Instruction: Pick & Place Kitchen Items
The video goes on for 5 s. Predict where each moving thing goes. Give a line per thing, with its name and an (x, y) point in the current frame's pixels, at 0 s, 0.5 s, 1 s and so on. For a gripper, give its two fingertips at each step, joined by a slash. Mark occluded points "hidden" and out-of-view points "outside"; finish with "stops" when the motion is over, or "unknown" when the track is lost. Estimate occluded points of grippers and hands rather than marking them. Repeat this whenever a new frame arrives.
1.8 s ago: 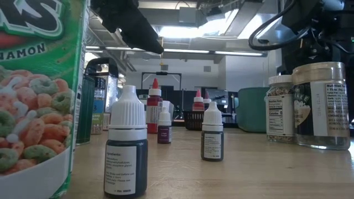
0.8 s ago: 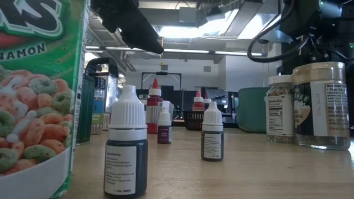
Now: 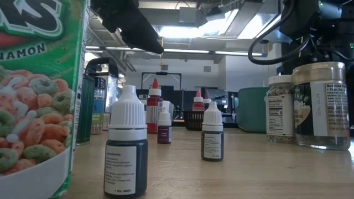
robot's left gripper: (163, 53)/(159, 42) (163, 53)/(159, 42) (163, 53)/(159, 42) (163, 53)/(158, 42) (163, 53)/(158, 43) (162, 54)/(158, 43) (161, 55)/(157, 45) (161, 55)/(156, 45) (158, 59)/(152, 51) (153, 65)/(146, 59) (153, 65)/(146, 59)
robot's right gripper: (344, 133)/(325, 130) (342, 133)/(327, 130) (343, 133)/(329, 130) (340, 132)/(331, 131) (342, 132)/(333, 131) (349, 124)/(341, 123) (348, 78)/(340, 79) (279, 54)/(277, 55) (219, 82)/(219, 82) (207, 100)/(208, 100) (210, 103)/(211, 102)

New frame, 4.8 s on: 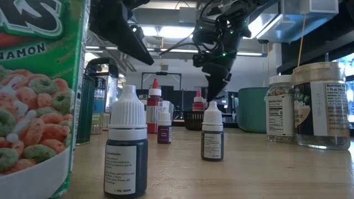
robot's left gripper: (153, 65)/(146, 59) (151, 67)/(144, 61) (151, 67)/(143, 62) (151, 67)/(143, 62) (151, 67)/(143, 62) (150, 67)/(143, 62) (150, 67)/(143, 62) (150, 67)/(143, 62) (150, 68)/(142, 63) (148, 70)/(141, 64) (132, 52)/(122, 41)
robot's right gripper: (208, 102)/(209, 101) (210, 105)/(211, 104) (209, 112)/(210, 111) (210, 114)/(211, 114) (210, 118)/(211, 118) (211, 123)/(212, 123) (210, 123)/(212, 123) (211, 123)/(213, 122) (214, 112)/(216, 112) (216, 91)/(217, 94) (235, 72)/(232, 77)

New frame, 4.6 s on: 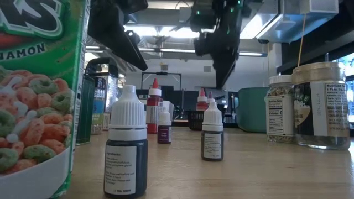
robot's left gripper: (146, 70)/(139, 65) (129, 43)/(118, 29) (125, 26)/(111, 11) (128, 37)/(118, 25) (106, 57)/(94, 54) (106, 58)/(95, 57) (104, 61)/(93, 58) (104, 67)/(93, 64) (104, 74)/(91, 74) (102, 75)/(88, 75) (105, 90)/(90, 89)
robot's right gripper: (218, 86)/(219, 88) (238, 70)/(235, 75) (239, 53)/(235, 59) (242, 50)/(238, 56) (249, 41)/(243, 49) stops

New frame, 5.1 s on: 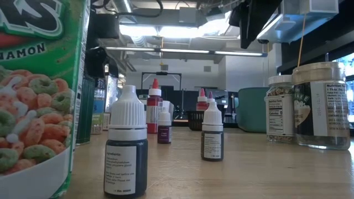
spice jar with blue and green label: (97, 106) (97, 106) (97, 106) (97, 106) (98, 105) (104, 75) (126, 52) (140, 63) (144, 87) (148, 98) (150, 108)
robot's left gripper: (105, 91)/(91, 90) (105, 91)/(92, 90) (103, 103)/(87, 105) (105, 103)/(93, 105) (104, 103)/(96, 105) (113, 74)/(105, 74) (135, 44)/(131, 43) (147, 64)/(147, 63) (147, 89)/(148, 89) (156, 96)/(157, 96) (156, 104)/(157, 105)
robot's right gripper: (250, 41)/(243, 48) (249, 41)/(243, 48) (250, 41)/(243, 48) (250, 41)/(243, 48) (250, 41)/(243, 48) (258, 35)/(250, 43) (266, 30)/(257, 36) (261, 29)/(254, 36) stops

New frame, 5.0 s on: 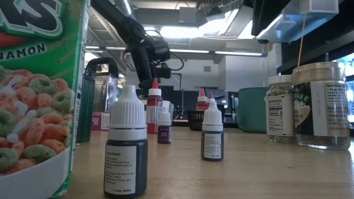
robot's left gripper: (156, 104)/(157, 105) (155, 104)/(156, 105) (157, 105)/(158, 104) (157, 105)/(158, 104) (157, 105)/(159, 104) (157, 105)/(159, 104) (157, 105)/(159, 104) (156, 105)/(159, 104) (157, 95)/(160, 93) (137, 65)/(140, 59) (101, 52)/(100, 42)

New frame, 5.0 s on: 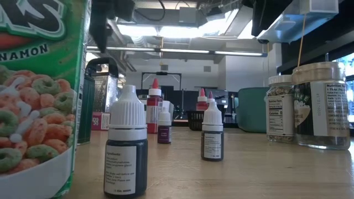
robot's left gripper: (101, 52)/(100, 42) (71, 36)/(57, 21) (28, 15)/outside outside outside outside outside outside outside outside outside
robot's right gripper: (262, 30)/(254, 36) (260, 26)/(252, 34) (257, 24)/(248, 31) (249, 18)/(238, 25) (237, 9)/(224, 16) (220, 18)/(210, 23) (215, 24)/(206, 28) (218, 22)/(208, 27) stops

